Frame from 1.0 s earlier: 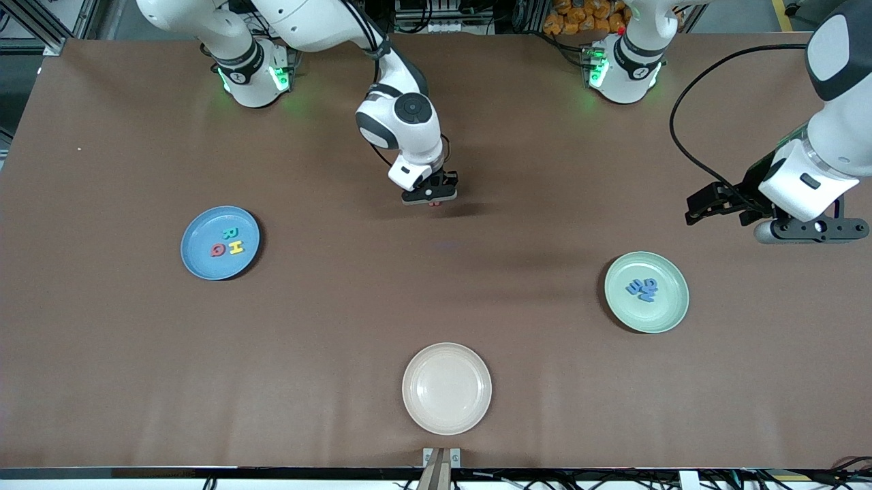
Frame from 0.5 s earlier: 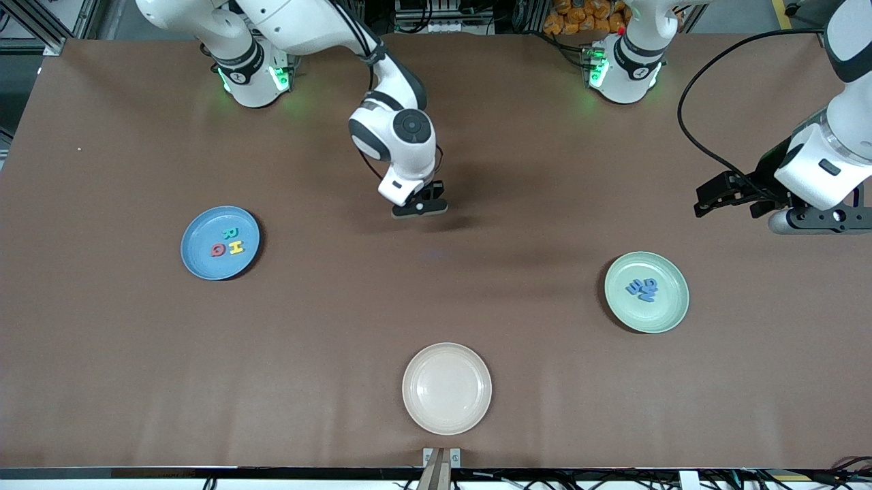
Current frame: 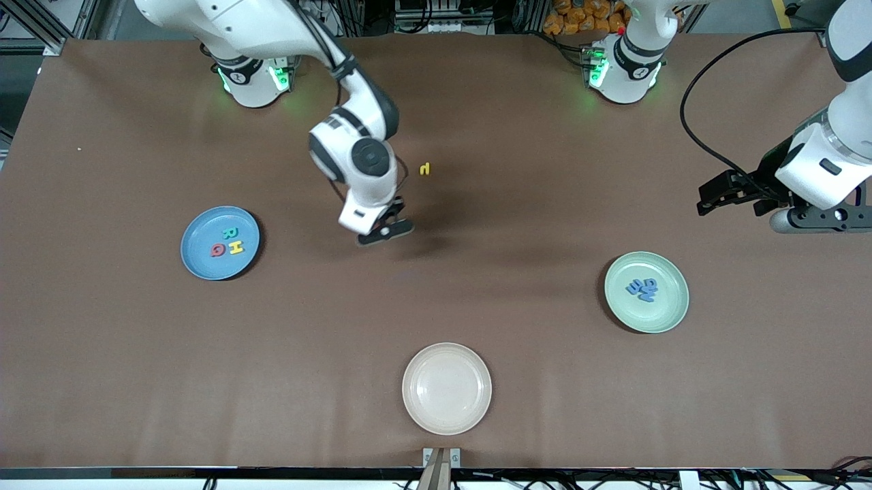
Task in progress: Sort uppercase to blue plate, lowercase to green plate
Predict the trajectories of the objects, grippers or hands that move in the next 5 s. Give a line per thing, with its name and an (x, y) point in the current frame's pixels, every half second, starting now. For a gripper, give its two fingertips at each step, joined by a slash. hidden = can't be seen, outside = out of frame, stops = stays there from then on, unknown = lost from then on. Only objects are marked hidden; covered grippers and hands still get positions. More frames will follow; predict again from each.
robot's left gripper: (701, 212)/(753, 212) (703, 212)/(755, 211) (706, 209)/(758, 208) (710, 208)/(763, 207) (697, 206)/(750, 206) (610, 198)/(661, 203) (468, 183)/(513, 186) (405, 174)/(444, 170) (394, 172)/(428, 164) (400, 177)/(433, 171) (406, 173)/(438, 169)
robot's right gripper: (365, 227)/(379, 222) (282, 253)/(296, 246) (219, 240)/(233, 232) (191, 231)/(212, 218) (190, 240)/(222, 222) (171, 242)/(210, 227) (106, 222)/(155, 211) (47, 210)/(103, 205) (40, 210)/(95, 209) stops

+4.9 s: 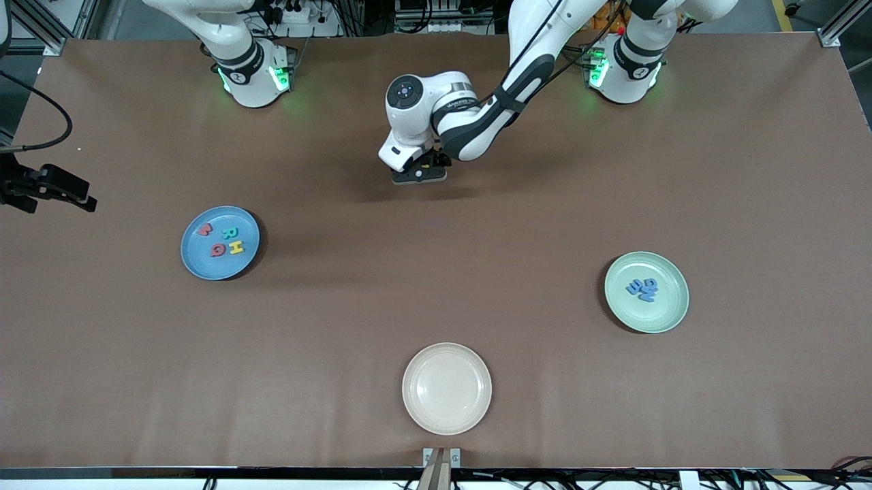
robot's left gripper: (405, 174)/(437, 170) (407, 170)/(439, 167) (410, 169)/(435, 168) (419, 171)/(429, 170) (419, 180)/(428, 179) (471, 230)/(482, 228) (591, 274)/(603, 274) (641, 281)/(652, 282) (646, 293)/(664, 294) (660, 284)/(706, 287) (684, 229)/(738, 230)
robot's right gripper: (39, 208)/(94, 207) (30, 197)/(85, 197) (45, 191)/(99, 190) stops

